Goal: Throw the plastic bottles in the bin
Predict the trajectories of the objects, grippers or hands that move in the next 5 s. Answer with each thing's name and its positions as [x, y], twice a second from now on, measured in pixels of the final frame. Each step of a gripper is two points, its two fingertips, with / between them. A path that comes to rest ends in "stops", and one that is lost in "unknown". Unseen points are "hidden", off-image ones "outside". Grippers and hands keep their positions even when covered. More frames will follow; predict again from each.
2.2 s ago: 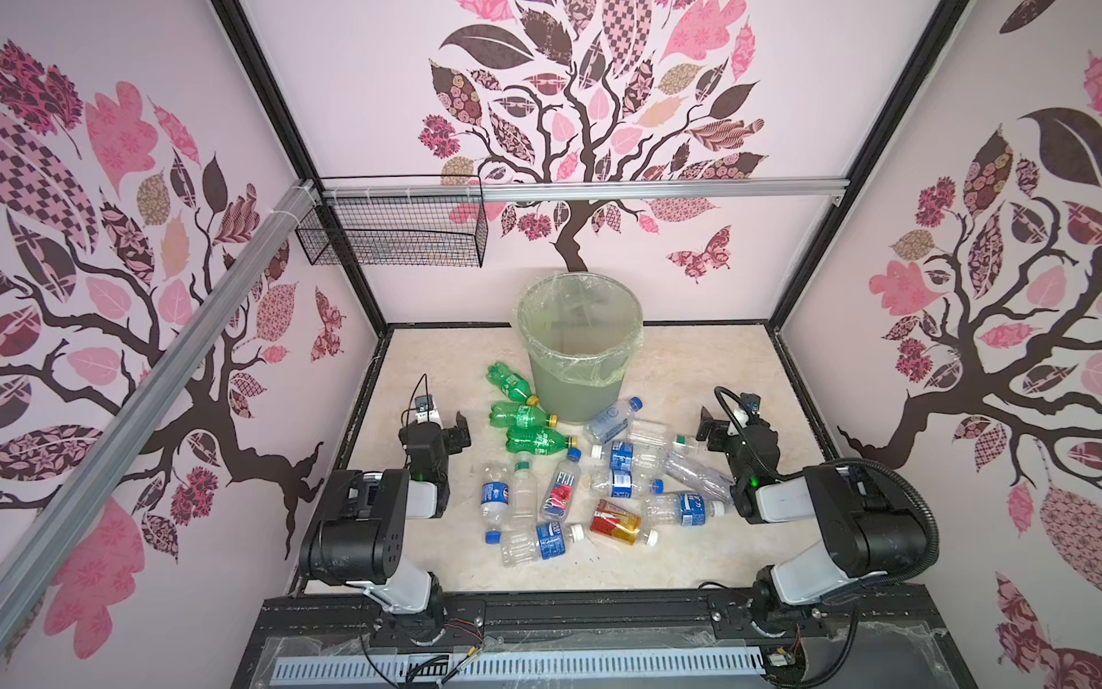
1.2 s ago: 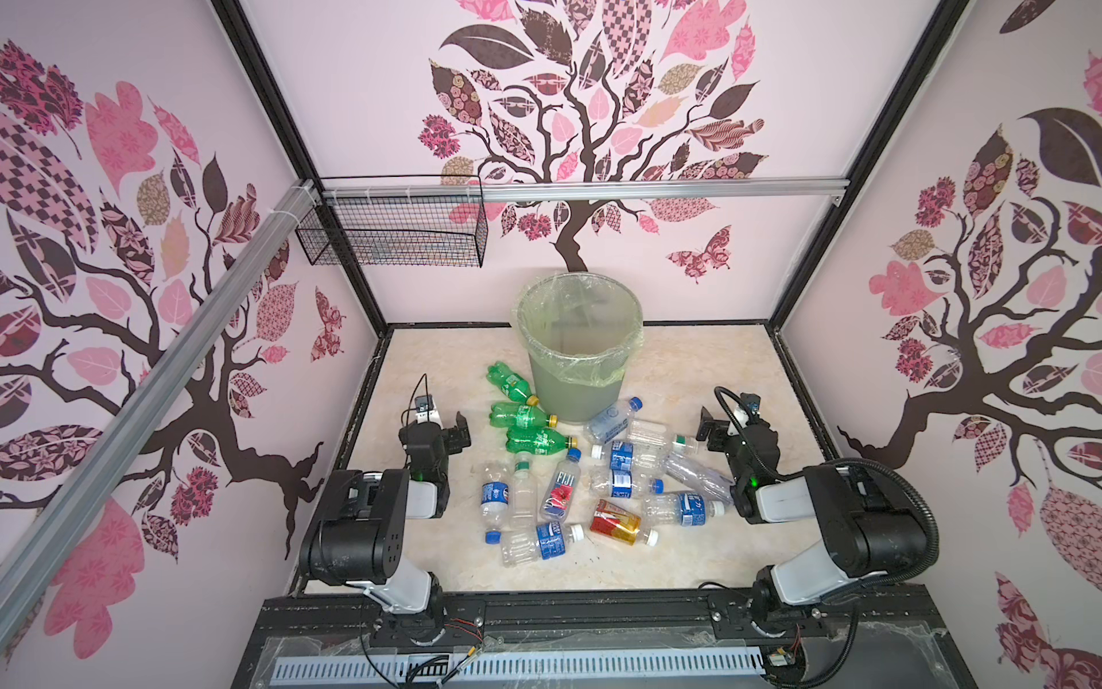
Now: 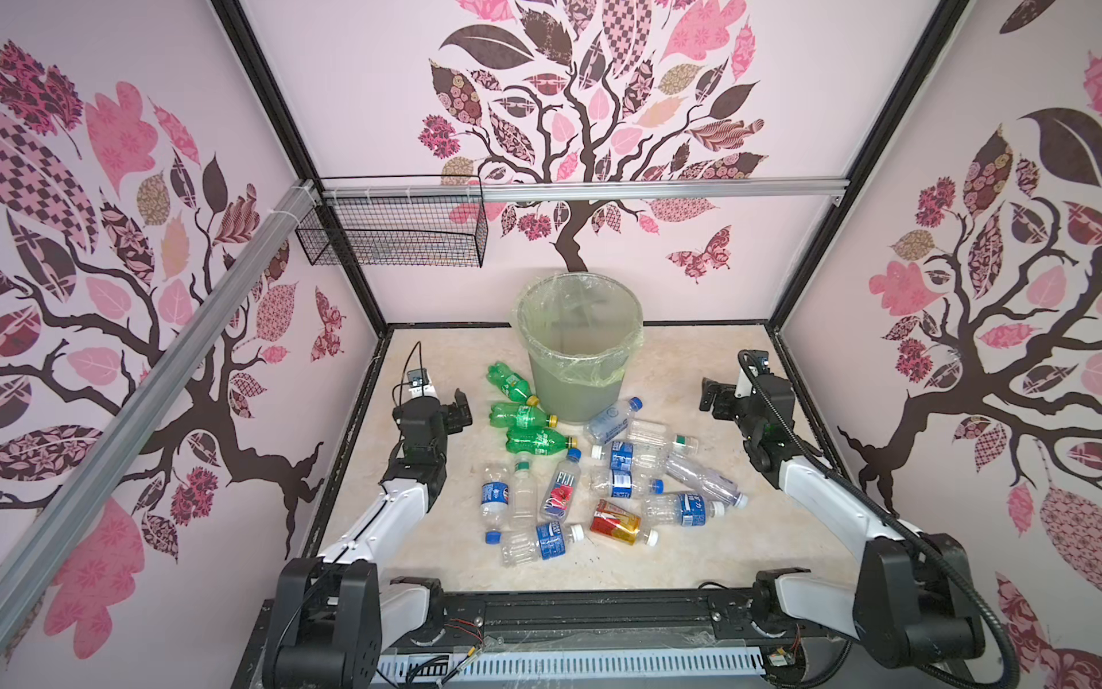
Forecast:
clear bottle with green neck band: [656, 434] [656, 434] [656, 434] [656, 434] [659, 434] [669, 424] [687, 404] [704, 391] [683, 365] [623, 282] hidden
robot's left gripper: [415, 399]/[458, 390] [421, 403]/[467, 392] [435, 422]/[481, 421] [437, 425]/[483, 425] [433, 423]/[479, 423] [433, 422]/[479, 422] [431, 423]/[478, 422] [430, 425]/[476, 424] [428, 429]/[476, 430] [435, 430]/[482, 433] [454, 429]/[496, 434]
robot's right gripper: [701, 381]/[744, 385] [683, 406]/[727, 406] [655, 432]/[686, 417] [639, 443]/[664, 426] [639, 440]/[661, 423] [648, 432]/[664, 421] [670, 398]/[691, 392] [691, 382]/[714, 376] [670, 362]/[687, 354] [607, 289]/[631, 281] [664, 336]/[701, 320]

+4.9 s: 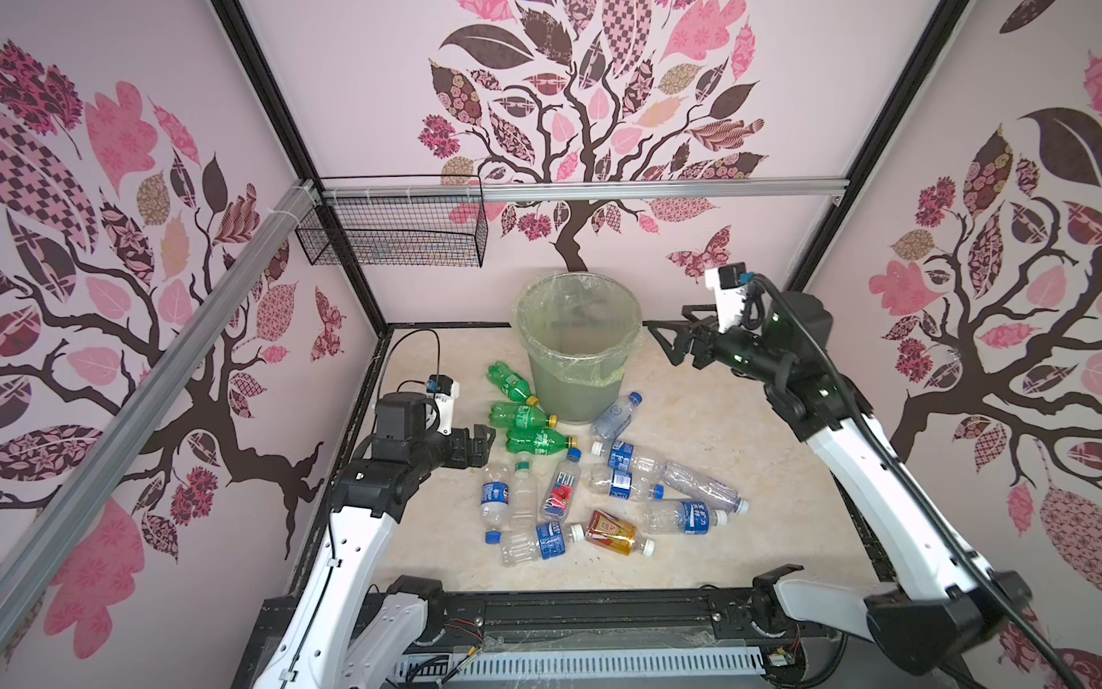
green bottle with yellow cap: [537, 441] [537, 441] [537, 441] [537, 441] [539, 443] [538, 443] [536, 438] [532, 425] [518, 424] [499, 418] [515, 400]
robot's left gripper: [450, 429]/[494, 434] [474, 432]/[510, 442] [514, 432]/[538, 456] [530, 423]/[548, 453] [535, 423]/[549, 450] [533, 427]/[546, 453] [531, 430]/[541, 452] [523, 413]/[535, 436] [505, 417]/[525, 439] [478, 420]/[505, 436] [535, 299]/[567, 314]
robot's right gripper: [649, 326]/[682, 311] [670, 394]/[709, 388] [673, 409]/[711, 408] [674, 416]/[711, 415] [674, 419]/[710, 416] [674, 417]/[710, 414] [674, 416]/[710, 413] [674, 418]/[710, 415] stops

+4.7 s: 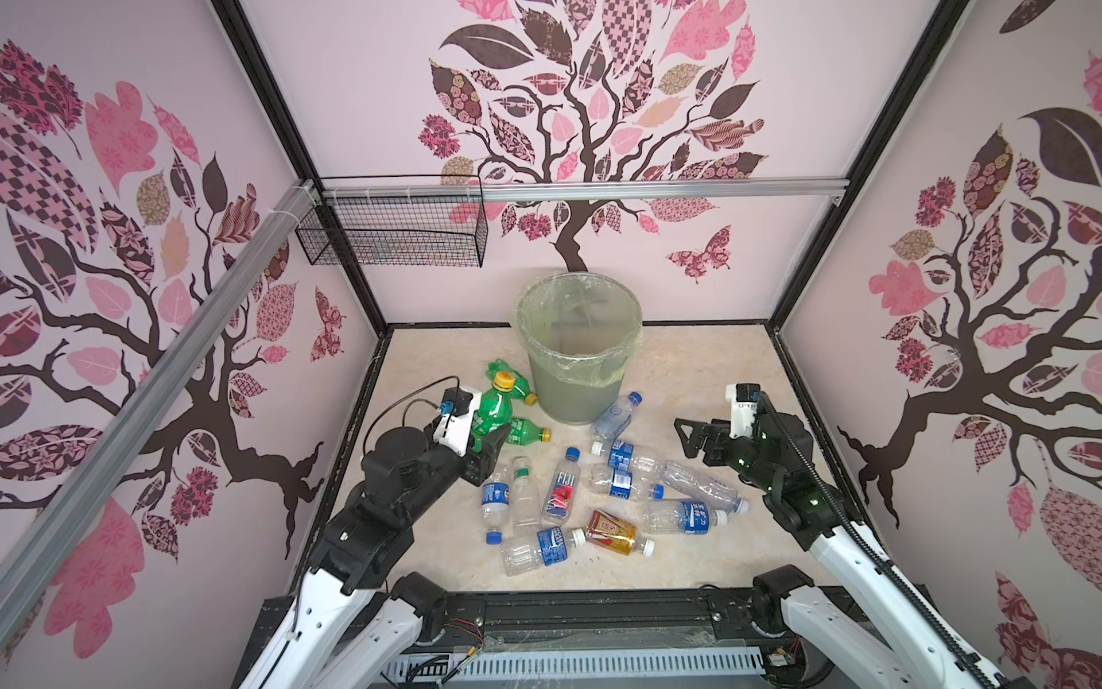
green bottle with yellow cap: [491, 413] [531, 391] [572, 368] [604, 349] stops
bluish bottle with blue cap: [616, 417] [616, 417] [616, 417] [617, 416] [622, 414] [628, 411] [644, 408] [660, 405] [677, 400] [694, 386] [680, 345]
robot's left gripper: [483, 411]/[510, 426] [545, 267]/[583, 280] [473, 356]/[518, 370] [455, 420]/[499, 431] [460, 421]/[503, 434] [461, 422]/[504, 434] [460, 423]/[503, 435] [460, 423]/[503, 434] [461, 425]/[503, 435] [456, 424]/[499, 433] [450, 423]/[494, 430]
robot's right gripper: [676, 422]/[711, 422] [675, 421]/[711, 423] [660, 427]/[694, 429] [626, 408]/[655, 414] [605, 411]/[635, 418] [621, 408]/[647, 416] [651, 404]/[679, 411] [656, 408]/[684, 412] [666, 398]/[688, 400] [683, 379]/[704, 381] [686, 396]/[704, 393]

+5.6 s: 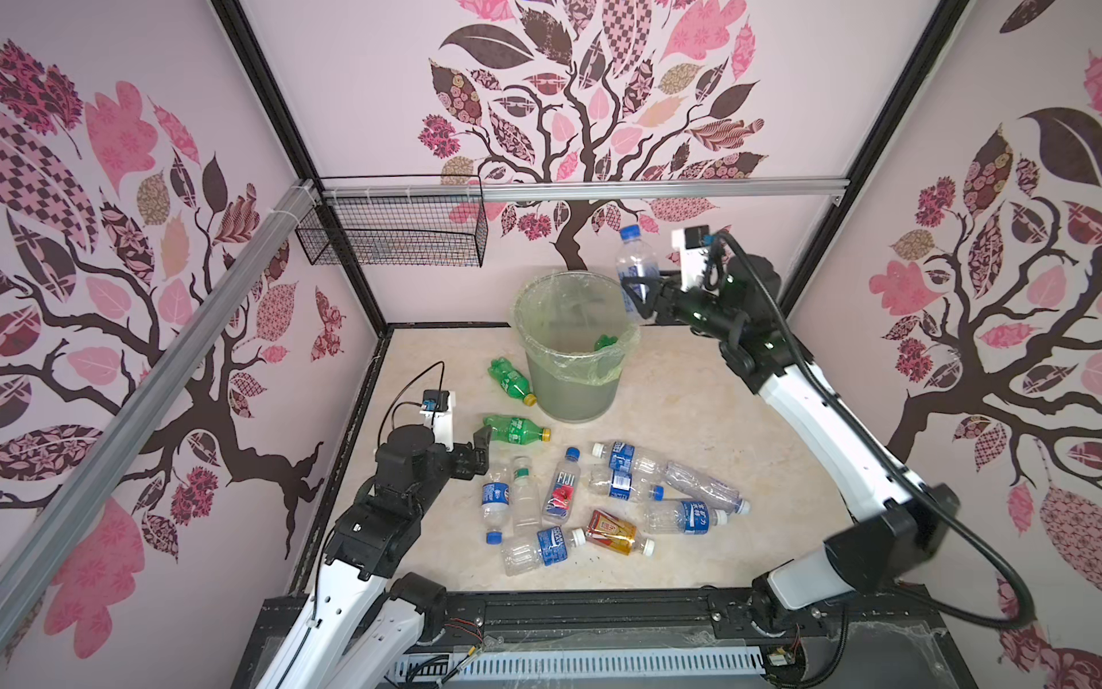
bluish bottle with blue cap: [637, 274] [567, 350] hidden hidden hidden hidden hidden hidden hidden hidden hidden
green bottle with yellow cap: [515, 429] [515, 429] [515, 429] [515, 429] [515, 430] [515, 431] [513, 428] [512, 420] [513, 429] [493, 433] [506, 375]
robot's left gripper: [444, 423]/[489, 429] [454, 409]/[497, 424] [497, 405]/[526, 432] [498, 404]/[518, 434] [510, 405]/[525, 433] [508, 415]/[523, 440] [505, 419]/[520, 441] [498, 401]/[514, 422] [497, 419]/[516, 441] [481, 430]/[507, 449] [486, 399]/[514, 414]
robot's right gripper: [620, 281]/[640, 275] [609, 336]/[640, 326] [654, 419]/[684, 411] [665, 424]/[695, 423] stops

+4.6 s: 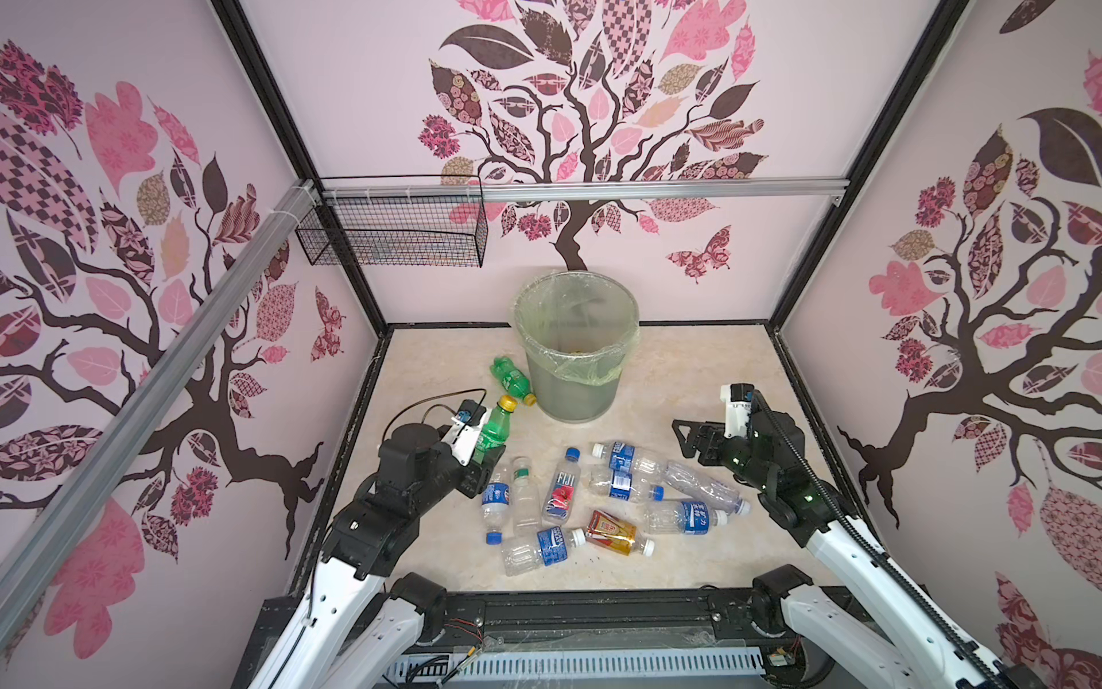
green bottle with yellow cap: [489, 434] [510, 360] [592, 329] hidden hidden hidden hidden hidden hidden hidden hidden
green bottle with yellow cap: [513, 381] [513, 381] [513, 381] [513, 381] [513, 381] [513, 381] [510, 385] [505, 391] [492, 392] [469, 386] [446, 384]
robot's left gripper: [476, 430]/[504, 448] [500, 358]/[527, 371] [507, 285]/[552, 296] [448, 344]/[495, 338] [457, 364]/[496, 350] [478, 374]/[509, 355] [490, 390]/[517, 371] [496, 392]/[516, 380] [482, 396]/[501, 384] [457, 380]/[479, 369] [437, 388]/[464, 384]

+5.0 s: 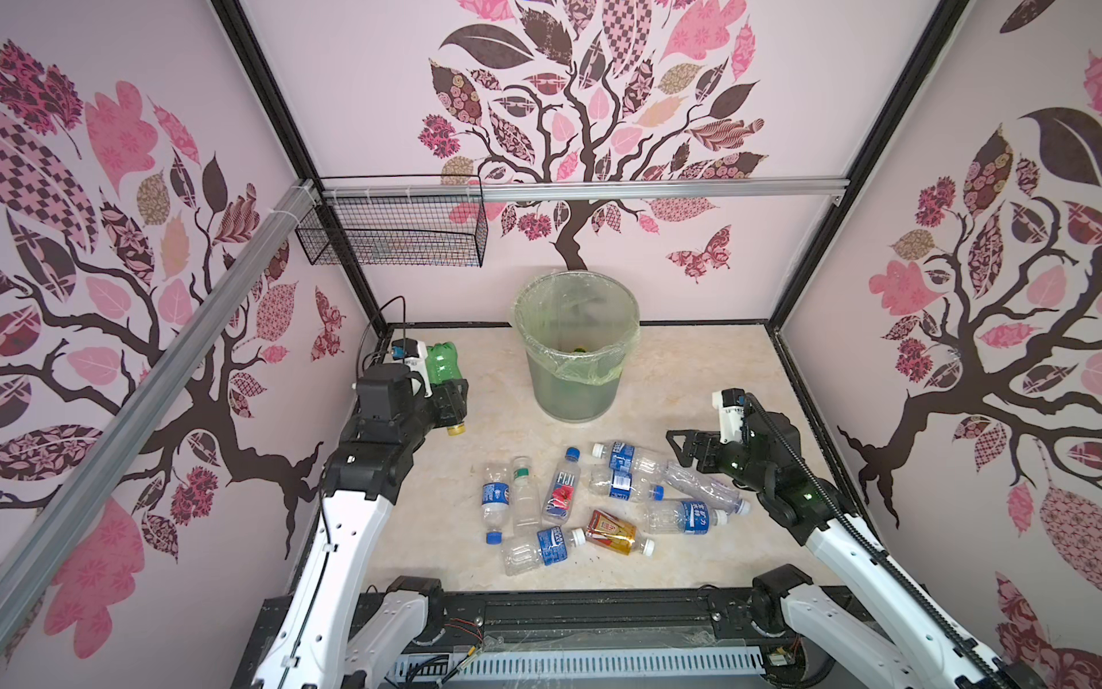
green bottle with yellow cap: [446, 384] [486, 332] [584, 344] hidden hidden hidden hidden hidden hidden hidden hidden
blue-label bottle with white cap: [628, 458] [628, 458] [628, 458] [628, 458] [628, 458] [628, 458] [632, 453] [632, 446] [640, 438] [669, 424] [687, 415]
robot's left gripper: [437, 388]/[464, 384] [481, 333]/[506, 336] [507, 313]/[547, 314] [442, 391]/[488, 392] [435, 425]/[480, 419] [431, 423]/[476, 417] stops
robot's right gripper: [668, 434]/[698, 435] [665, 433]/[694, 435] [672, 433]/[705, 436] [650, 423]/[683, 416] [630, 452]/[655, 433] [619, 458]/[641, 444] [614, 452]/[636, 442] [617, 449]/[639, 440] [620, 437]/[641, 432] [649, 416]/[672, 410] [681, 417]/[704, 407]

